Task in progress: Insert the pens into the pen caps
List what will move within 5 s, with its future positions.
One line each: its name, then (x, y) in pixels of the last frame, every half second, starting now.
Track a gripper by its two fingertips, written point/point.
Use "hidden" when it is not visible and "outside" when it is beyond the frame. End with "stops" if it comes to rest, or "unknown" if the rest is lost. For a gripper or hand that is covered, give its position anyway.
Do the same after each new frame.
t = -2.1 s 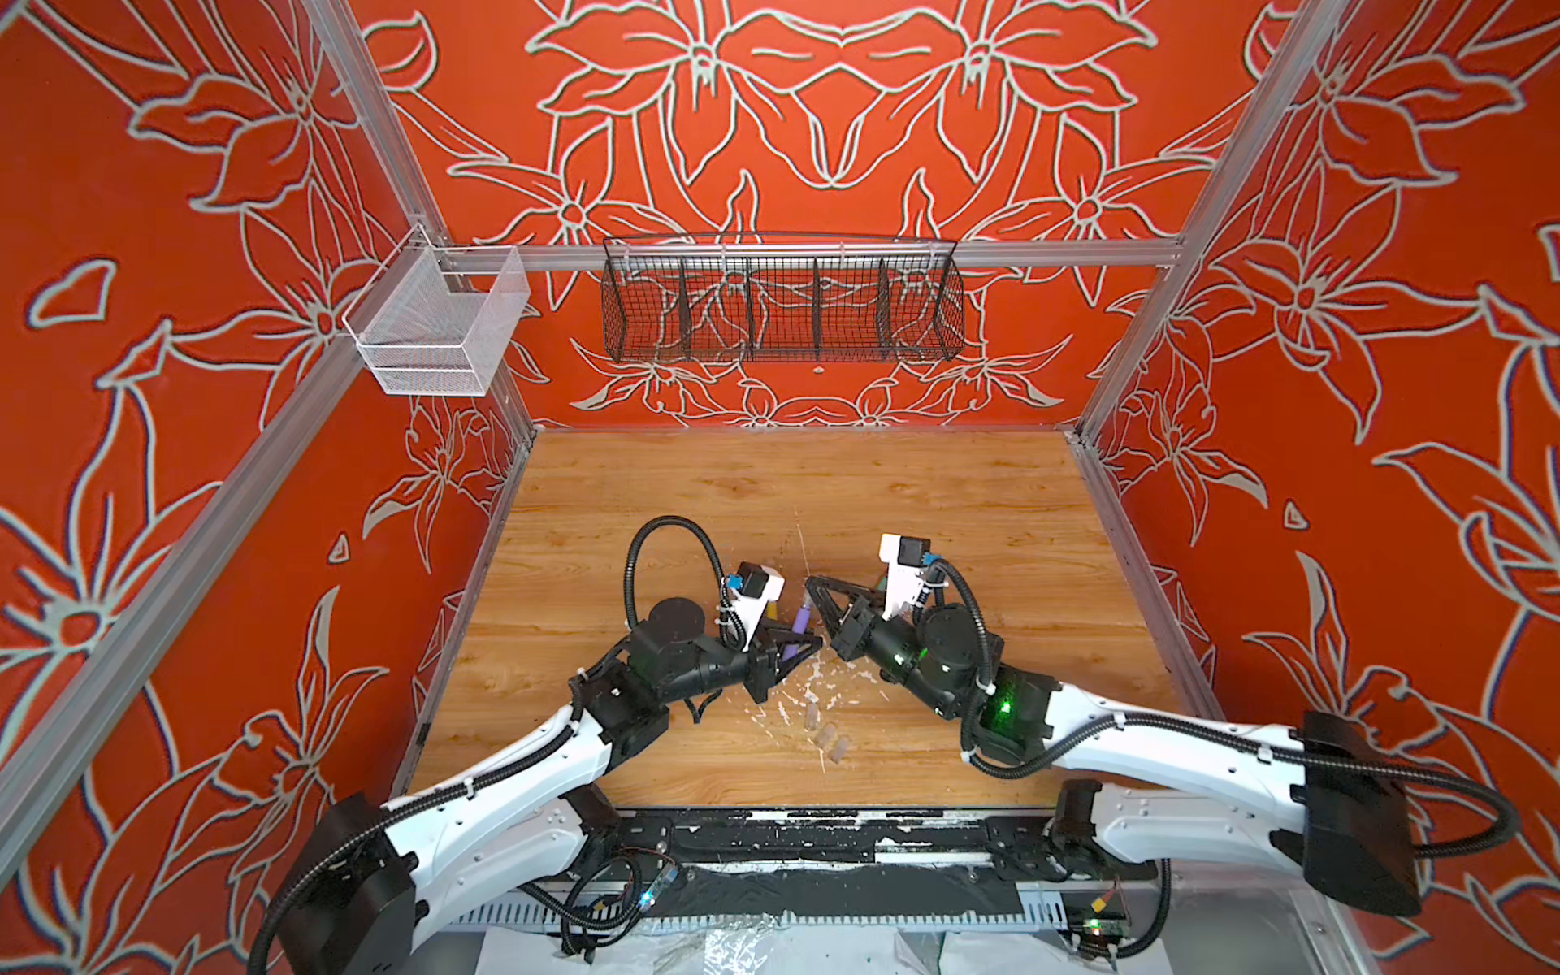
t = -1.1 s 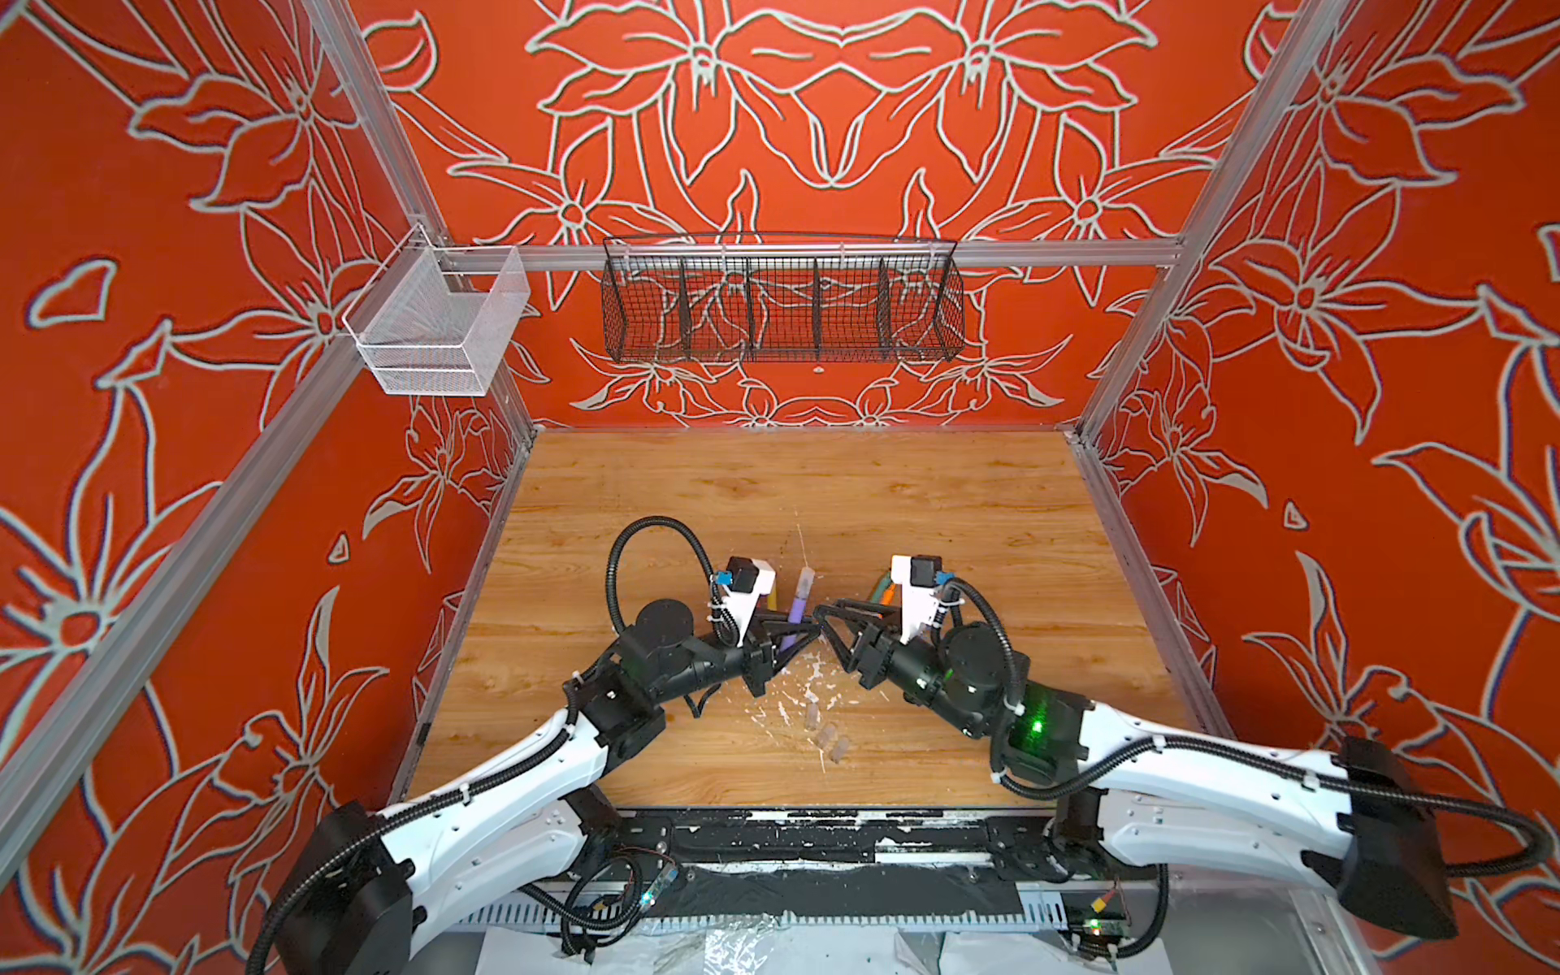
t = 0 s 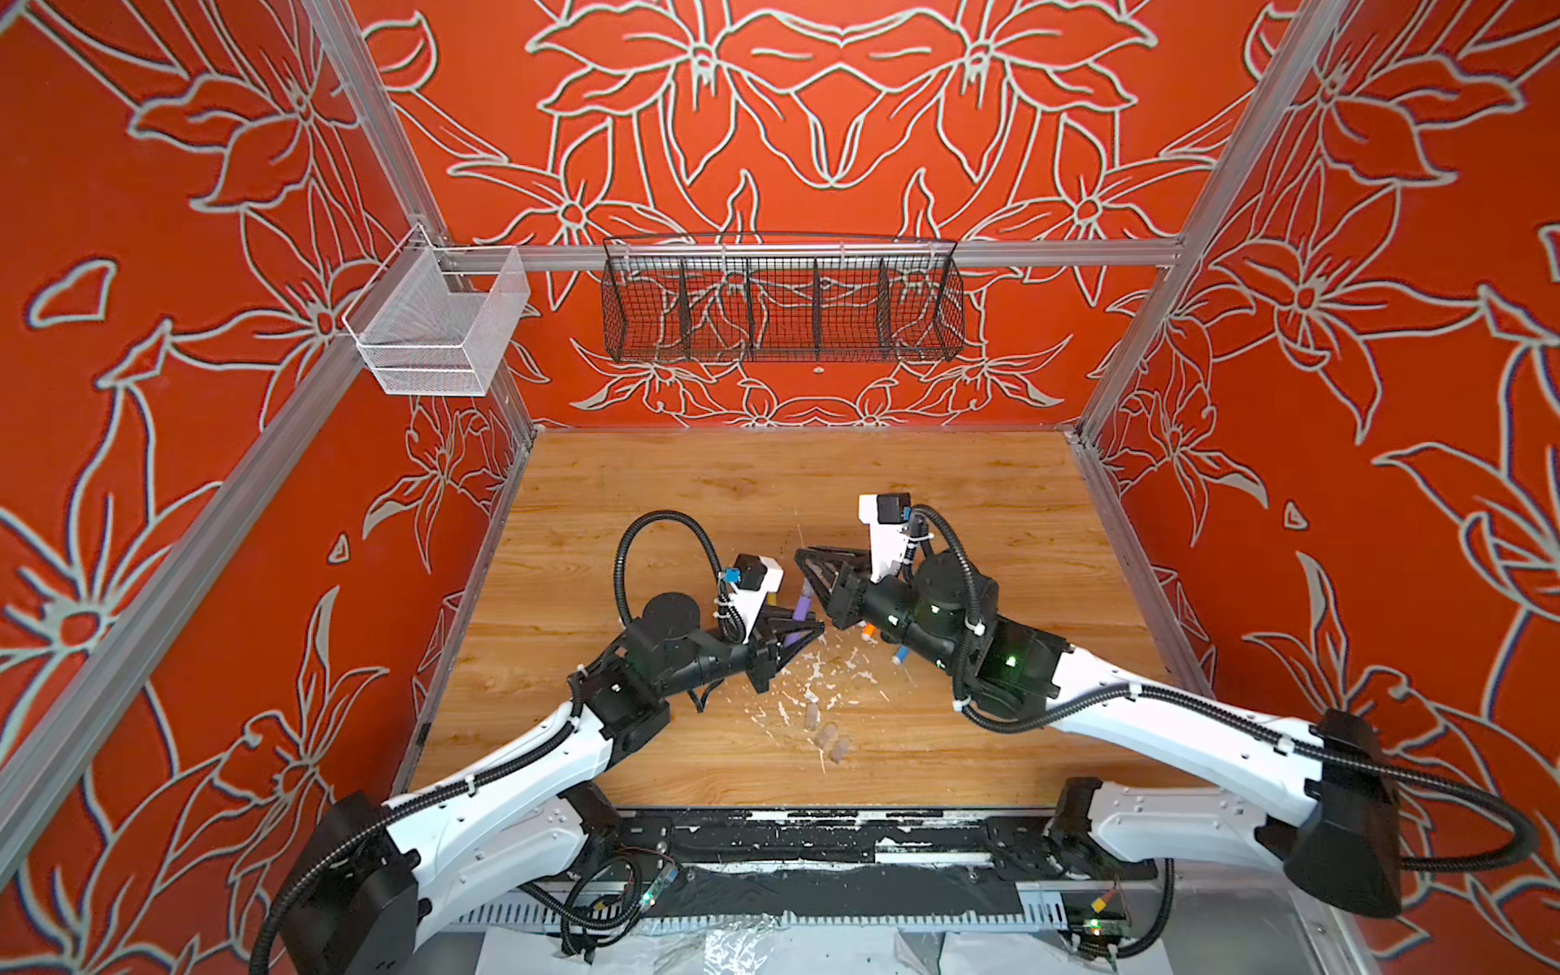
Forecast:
purple pen: (799, 617) (801, 612) (804, 600) (771, 568) (717, 536) hidden hidden hidden (736, 614) stops
clear pen cap: (812, 580) (813, 579) (819, 570) (779, 538) (712, 500) hidden hidden hidden (736, 641) stops
robot's left gripper: (817, 622)/(821, 627) (810, 622)/(815, 627) (827, 585)/(832, 590) (814, 580)/(818, 586) (705, 572)/(712, 572) (706, 605)/(712, 605) (713, 616)/(720, 616) (726, 611)/(732, 611) (731, 617)/(745, 617) (732, 611)/(746, 611) (804, 537)/(824, 540)
robot's right gripper: (796, 555)/(807, 552) (795, 566)/(801, 564) (816, 536)/(820, 535) (811, 538)/(816, 537) (881, 561)/(915, 554) (990, 571)/(1041, 583) (1007, 581)/(1052, 596) stops

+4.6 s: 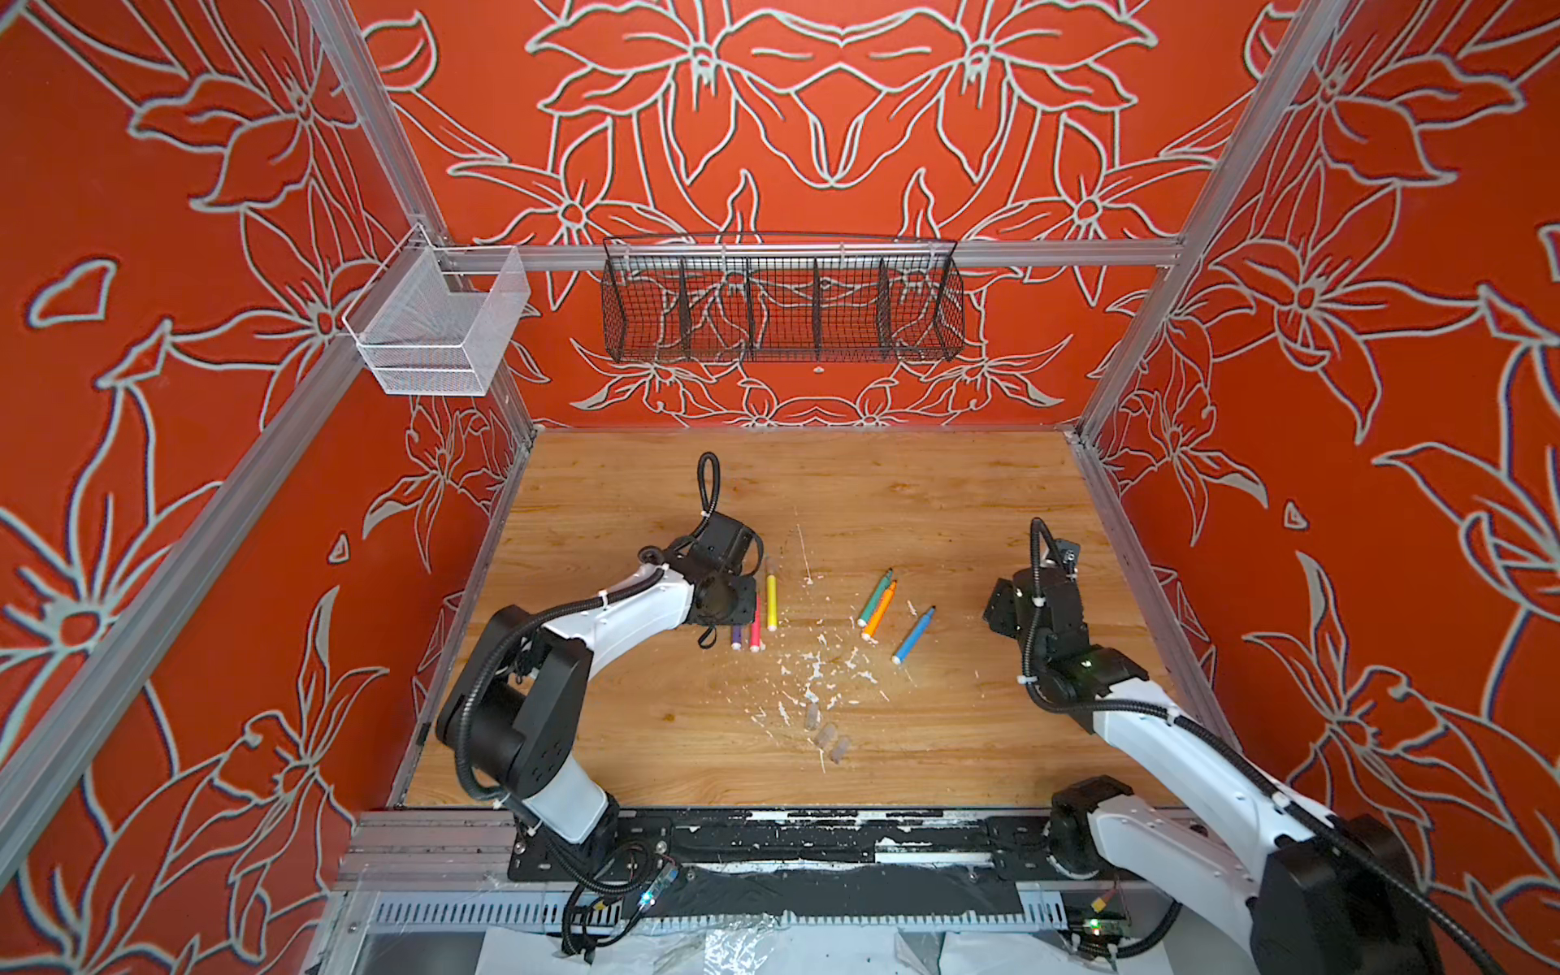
green pen: (873, 597) (873, 597) (873, 597) (873, 597) (871, 597) (869, 597) (857, 597) (813, 599) (817, 602) (822, 576) (832, 578)
robot's left gripper: (729, 608)/(744, 608) (823, 519)/(843, 523) (862, 554)/(878, 563) (864, 567)/(878, 575) (868, 578)/(879, 585) (868, 590)/(878, 598) (858, 589)/(863, 592) (815, 588)/(820, 590) (822, 591)/(827, 593) (815, 580)/(820, 582) (832, 585)/(837, 588)
robot's right gripper: (1002, 584)/(1047, 599) (1002, 584)/(1047, 599) (1002, 584)/(1047, 599) (1002, 584)/(1047, 599) (1002, 584)/(1047, 599) (1002, 584)/(1047, 599) (1002, 584)/(1047, 599) (1001, 584)/(1046, 599) (992, 560)/(1031, 575) (914, 546)/(942, 556) (844, 574)/(869, 582)

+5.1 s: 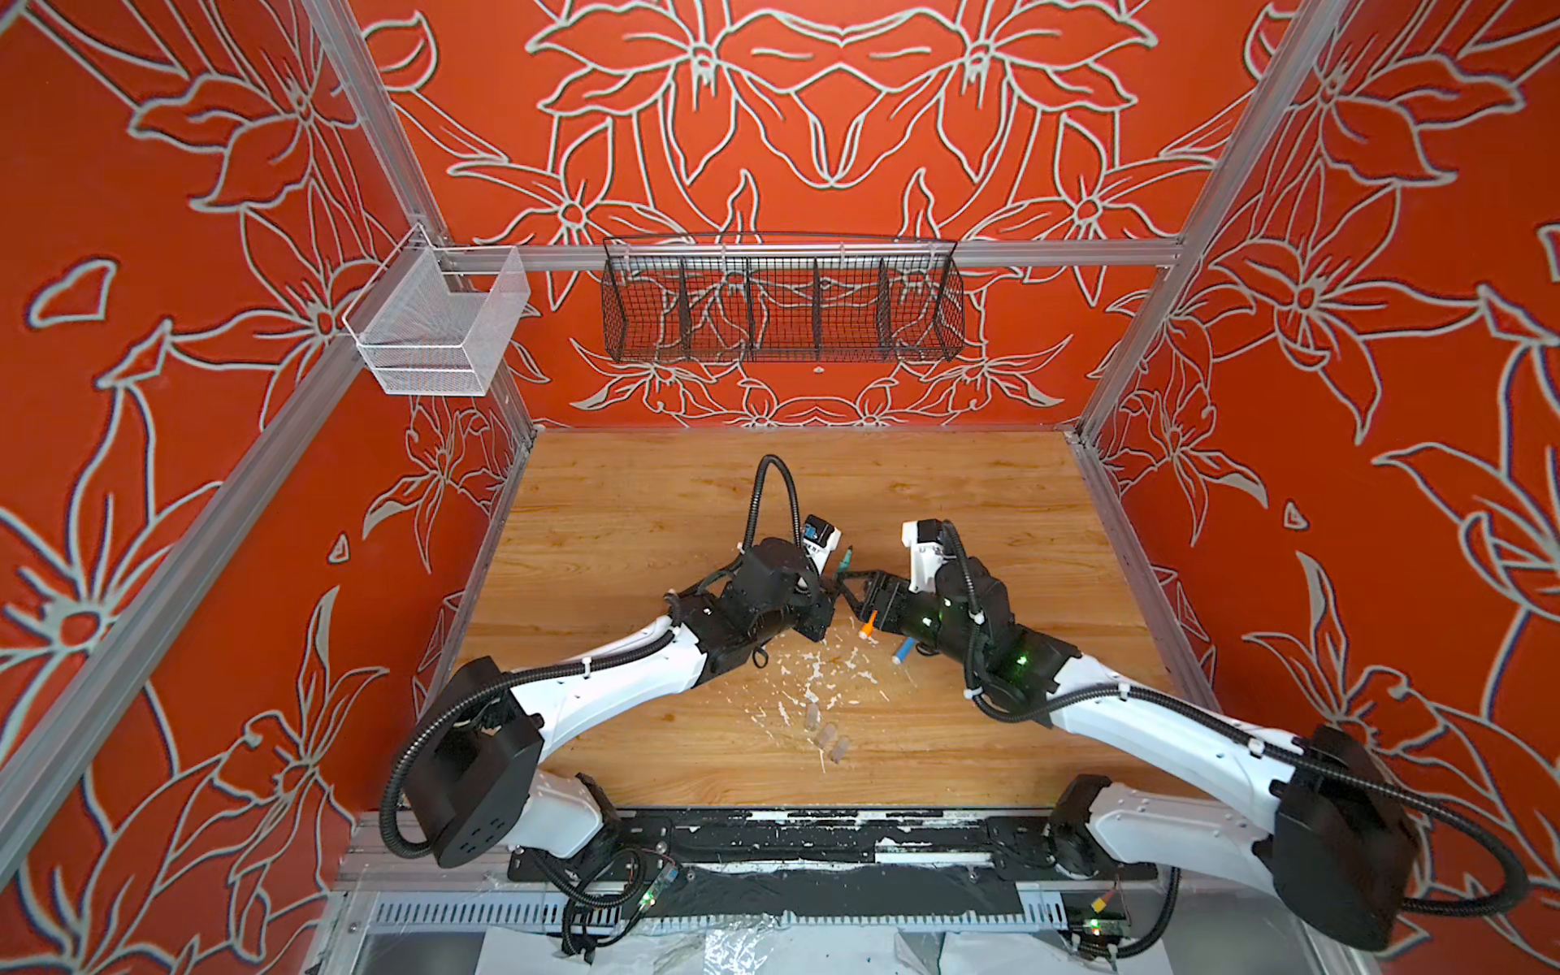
green pen: (834, 580) (841, 590) (843, 595) (844, 597) (846, 599) (793, 561) (762, 547) stops
robot's left gripper: (834, 586)/(838, 588) (844, 596)/(848, 599) (845, 600)/(849, 604) (841, 594)/(859, 610) (851, 603)/(856, 608) (802, 570)/(808, 573) (759, 561)/(766, 562) stops
robot's right gripper: (837, 577)/(862, 584) (836, 572)/(855, 577) (846, 571)/(852, 573) (849, 567)/(854, 569) (849, 568)/(854, 569) (864, 587)/(883, 588) (799, 717)/(828, 704) (820, 736)/(848, 725) (830, 744)/(859, 733) (845, 750)/(873, 740) (858, 753)/(884, 743)

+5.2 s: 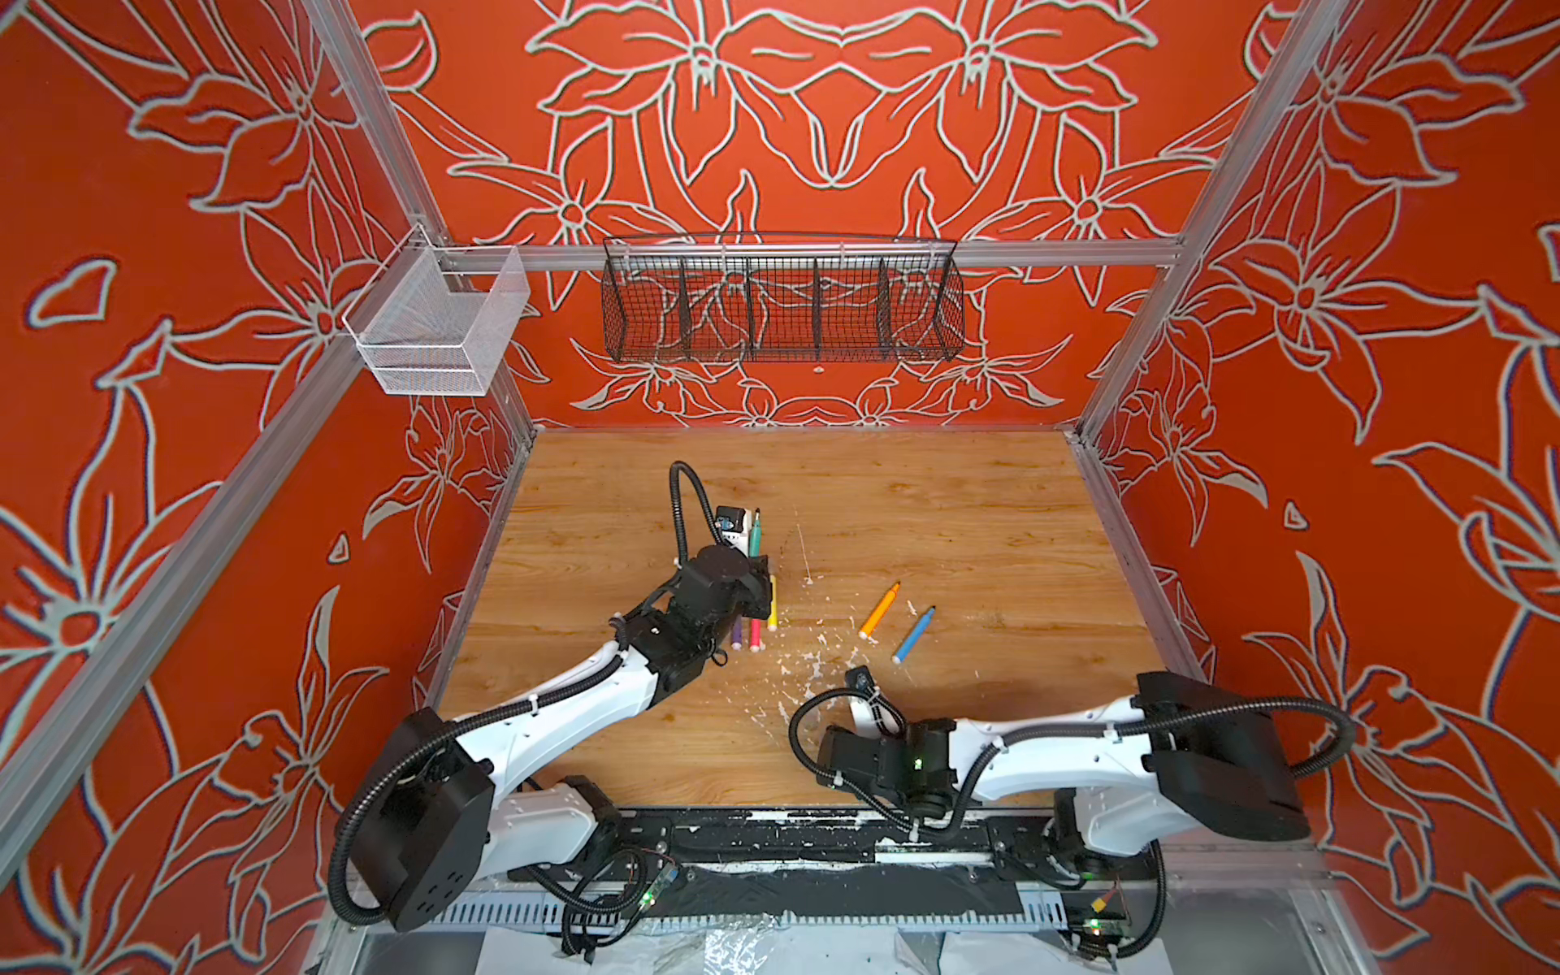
green pen: (756, 544) (757, 545) (758, 546) (777, 558) (795, 579) (807, 585) (812, 591) (817, 595) (817, 596) (815, 603) (811, 610)
robot's left gripper: (756, 558)/(763, 559) (756, 558)/(763, 559) (756, 558)/(763, 559) (776, 567)/(783, 569) (804, 590)/(810, 594) (814, 593)/(820, 598) (823, 602)/(829, 606) (826, 602)/(832, 607) (823, 599)/(829, 604) (825, 614)/(830, 618) (825, 620)/(830, 624)
robot's right gripper: (854, 748)/(881, 738) (863, 742)/(883, 736) (866, 737)/(875, 735) (883, 691)/(892, 690) (883, 580)/(891, 581) (876, 546)/(884, 546) (841, 538)/(848, 538) (834, 534)/(841, 535) (828, 541)/(834, 542) (819, 557)/(826, 557) (816, 564)/(823, 564)

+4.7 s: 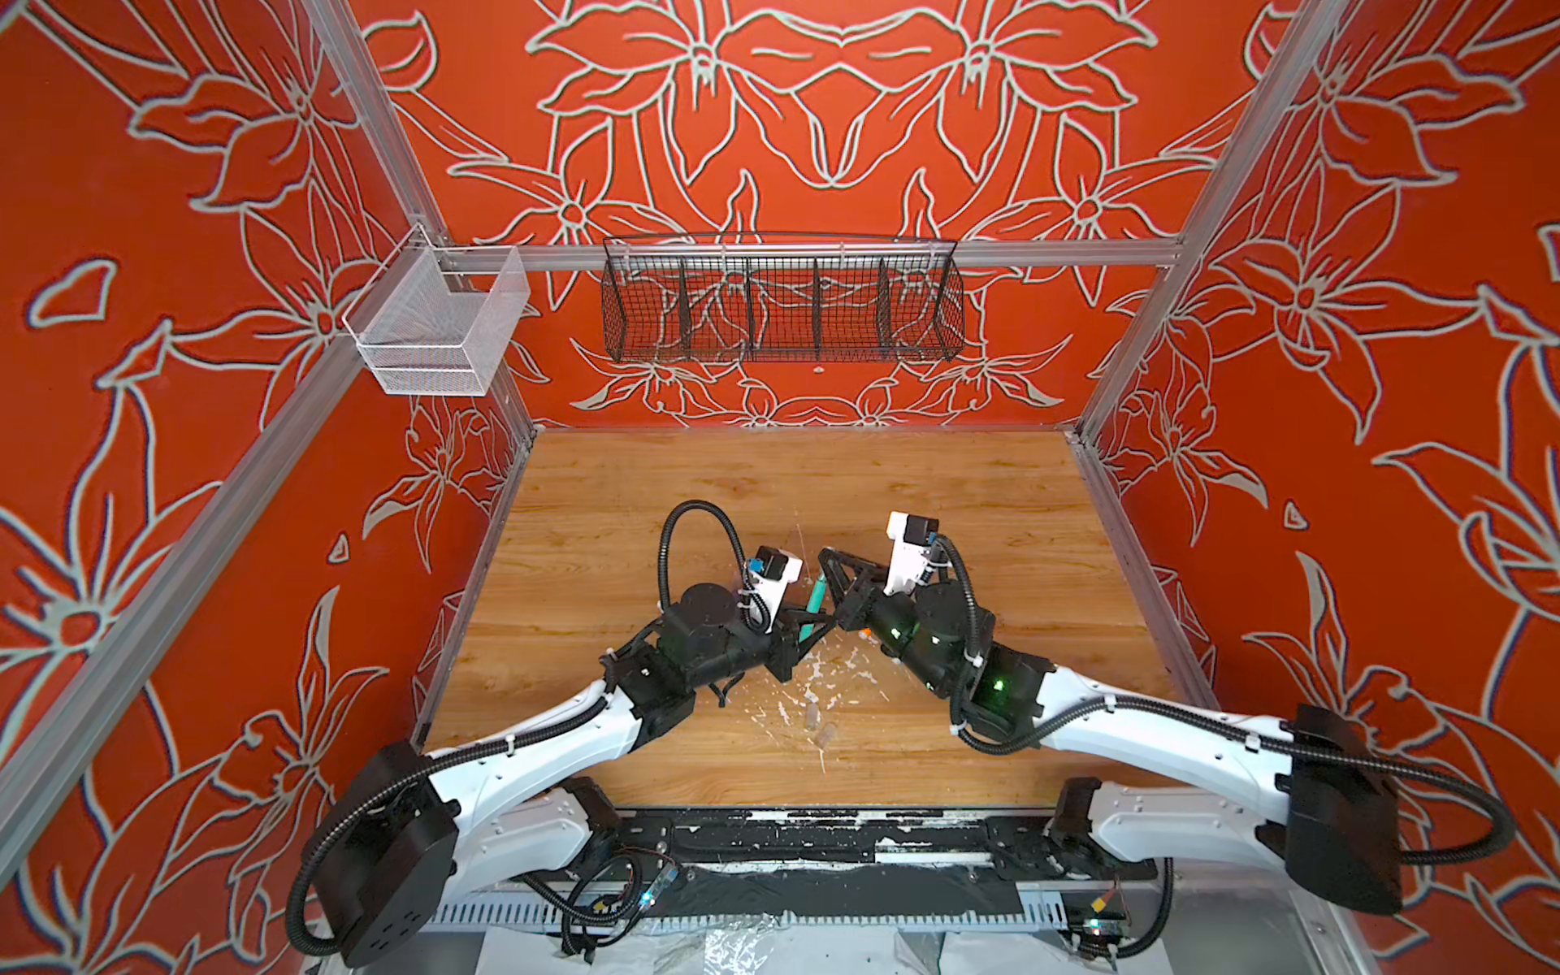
robot's left gripper: (826, 614)/(831, 618) (824, 621)/(829, 625) (824, 623)/(829, 627) (824, 618)/(829, 622) (822, 608)/(827, 612) (822, 607)/(827, 612) (822, 607)/(827, 612) (820, 609)/(825, 613) (817, 593)/(822, 597) (824, 581)/(830, 586) (815, 591)/(821, 596)
robot's right gripper: (817, 558)/(824, 558) (815, 566)/(822, 566) (815, 569)/(821, 569) (806, 594)/(817, 593) (823, 580)/(851, 576) (804, 555)/(827, 553) (792, 544)/(810, 542) (791, 553)/(798, 552) (793, 544)/(800, 543) (801, 537)/(808, 536) (790, 551)/(797, 550)

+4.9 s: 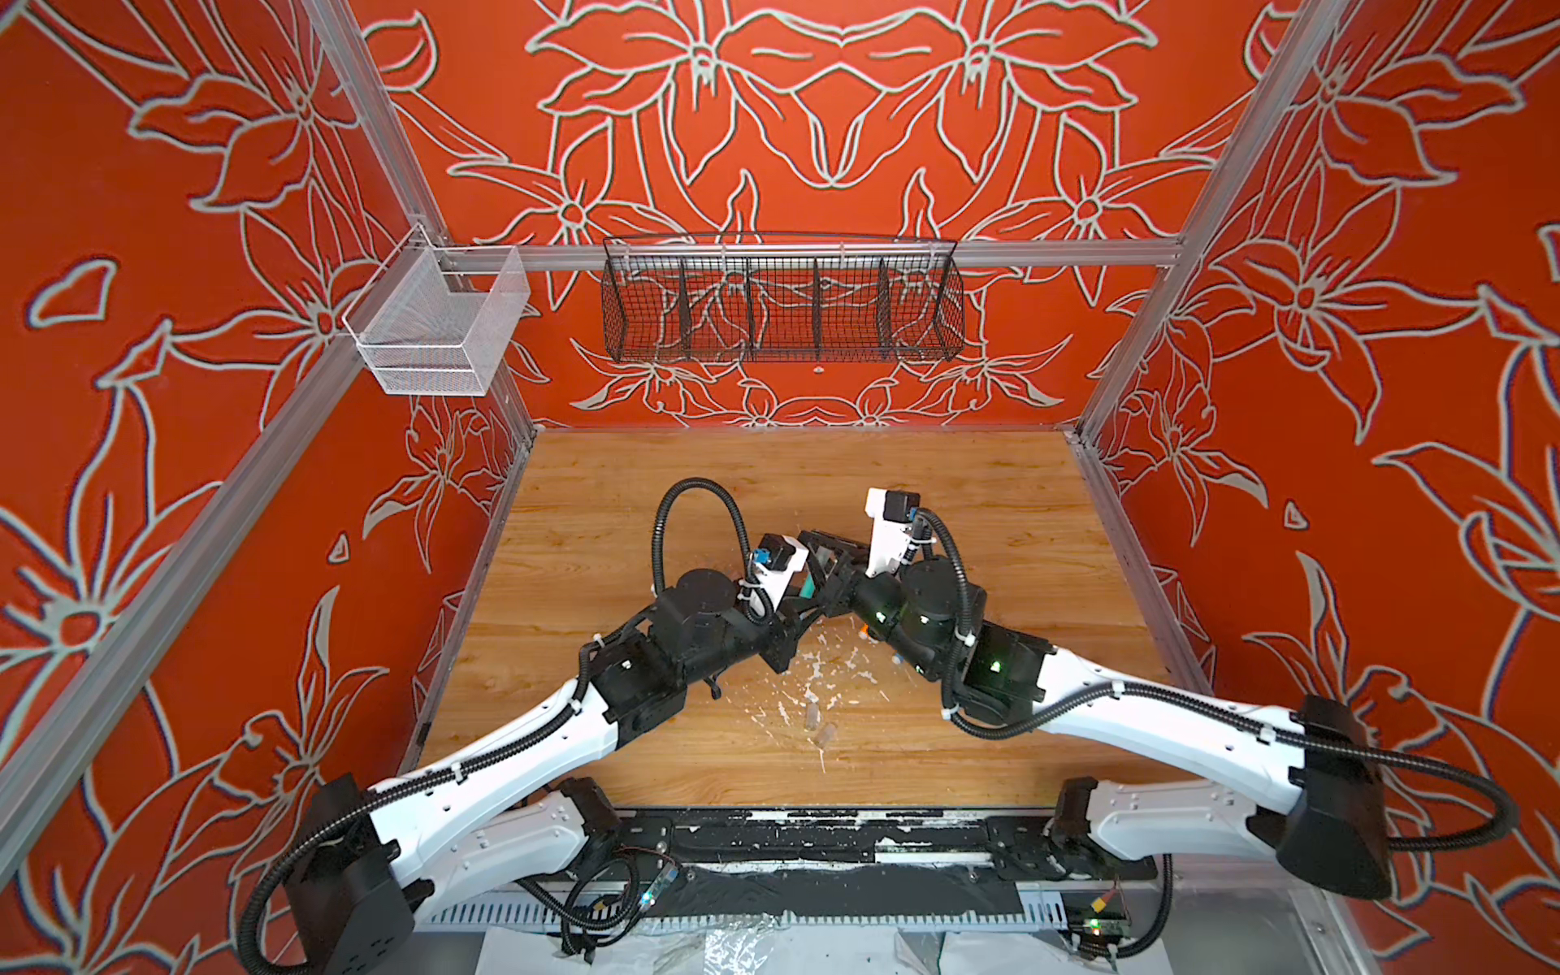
green pen: (804, 592) (802, 592) (800, 592) (797, 591) (804, 602) (764, 573) (725, 565) (709, 601) (700, 624) hidden hidden
clear pen cap: (824, 561) (822, 561) (819, 561) (818, 563) (827, 578) (777, 541) (728, 528) (710, 569) (700, 595) hidden hidden
robot's left gripper: (817, 589)/(823, 594) (814, 588)/(820, 593) (816, 589)/(822, 594) (815, 590)/(820, 595) (825, 603)/(829, 609) (803, 598)/(807, 605) (736, 563)/(742, 565) (718, 605)/(725, 605) (699, 643)/(706, 641) (709, 633)/(715, 632) (708, 633)/(723, 631)
robot's right gripper: (793, 548)/(800, 547) (787, 548)/(795, 547) (787, 548)/(795, 547) (784, 551)/(791, 550) (796, 567)/(802, 564) (792, 594)/(801, 588) (817, 645)/(842, 614) (878, 585)/(916, 579) (938, 582)/(979, 589) (982, 586)/(1026, 598) (1000, 590)/(1045, 605)

